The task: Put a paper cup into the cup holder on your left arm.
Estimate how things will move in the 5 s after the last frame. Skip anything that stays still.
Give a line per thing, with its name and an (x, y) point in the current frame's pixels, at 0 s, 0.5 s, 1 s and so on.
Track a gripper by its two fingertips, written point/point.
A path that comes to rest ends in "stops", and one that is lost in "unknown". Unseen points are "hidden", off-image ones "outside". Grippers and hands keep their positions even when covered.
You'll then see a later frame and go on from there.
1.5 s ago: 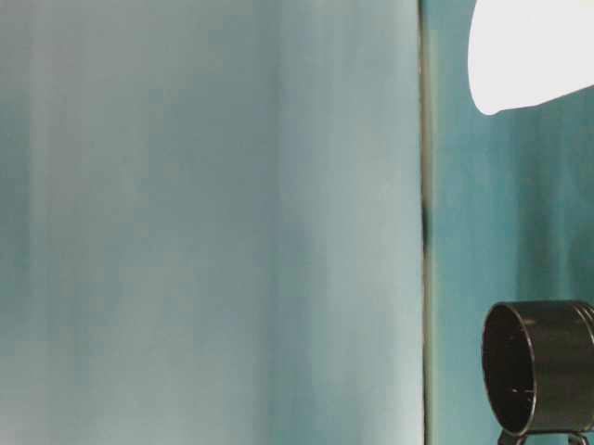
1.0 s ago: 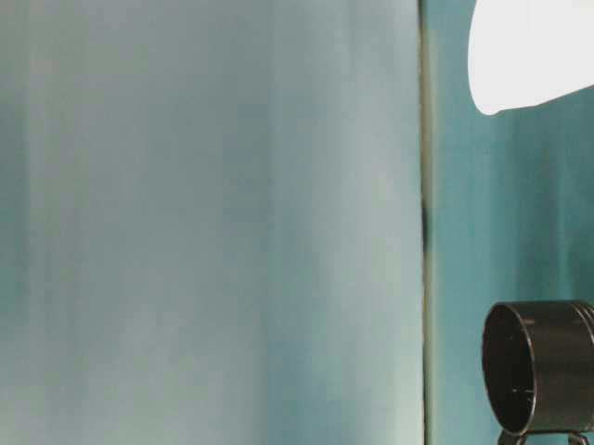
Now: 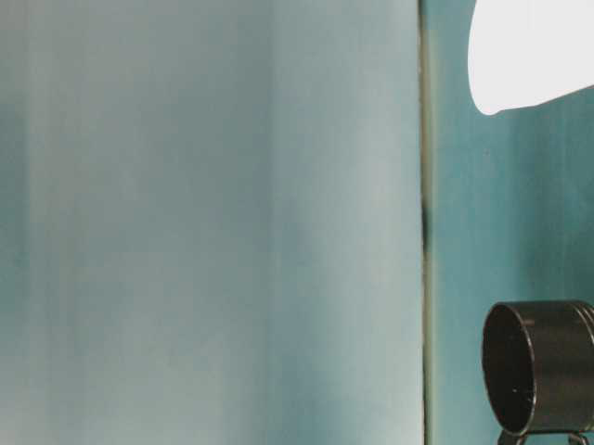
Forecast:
black metal cup holder with handle: (544, 371) (544, 371) (544, 371) (544, 371) (544, 371) (523, 350) (502, 328) (481, 305) (476, 238) (508, 218) (530, 208)
left gripper: outside outside outside (509, 427)/(541, 443) (513, 433)/(536, 442) (491, 413)/(509, 423) (469, 393)/(482, 403) (446, 372)/(455, 382) (441, 305)/(451, 314) (472, 284)/(482, 294) (505, 272)/(515, 283)

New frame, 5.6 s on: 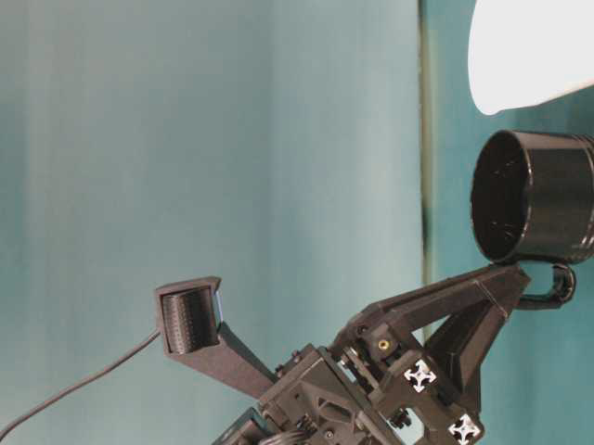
white paper cup: (533, 48) (533, 48) (533, 48) (533, 48) (533, 48) (533, 48) (533, 48) (533, 48) (532, 48) (512, 43) (460, 30)
left gripper: (517, 267)/(527, 277) (521, 266)/(530, 276) (503, 268)/(536, 277) (480, 273)/(529, 281) (461, 307)/(506, 319) (443, 357)/(481, 379) (442, 372)/(479, 396) (445, 376)/(483, 400) stops
right gripper: outside outside outside outside outside (471, 37)/(463, 45) (490, 44)/(481, 51) (523, 47)/(512, 52) (531, 54)/(519, 59) (499, 49)/(493, 56) (424, 33)/(417, 39)

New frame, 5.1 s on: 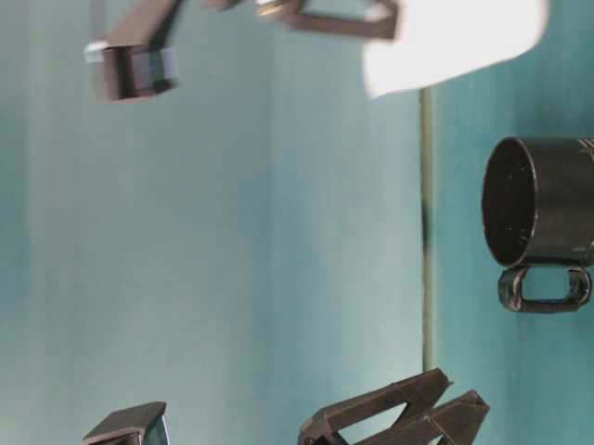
white paper cup: (449, 28) (382, 141) (423, 190) (462, 197) (481, 197) (492, 199) (502, 200) stops
right gripper: (408, 30)/(401, 35) (340, 138)/(332, 145) (393, 188)/(385, 194) (440, 198)/(431, 203) (464, 199)/(455, 204) (475, 200)/(467, 206) (485, 202)/(479, 208) (477, 201)/(469, 205) (469, 200)/(458, 201) (442, 159)/(432, 165) (417, 124)/(397, 134)

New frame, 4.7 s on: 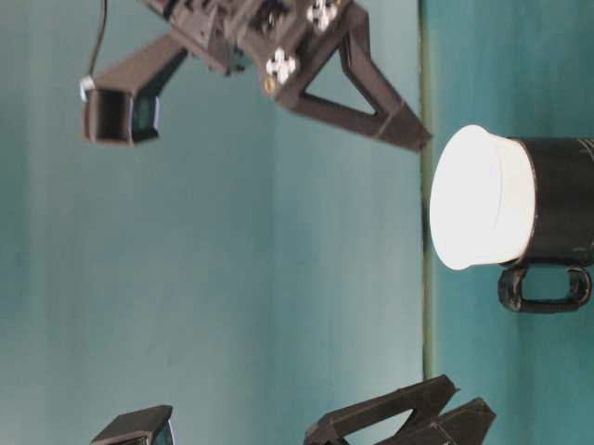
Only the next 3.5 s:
right gripper: (430, 138)/(420, 147) (411, 117)/(385, 127) (411, 117)/(385, 127) (411, 117)/(385, 127) (413, 115)/(387, 125) (417, 111)/(391, 122) (421, 102)/(393, 114) (426, 94)/(396, 108)

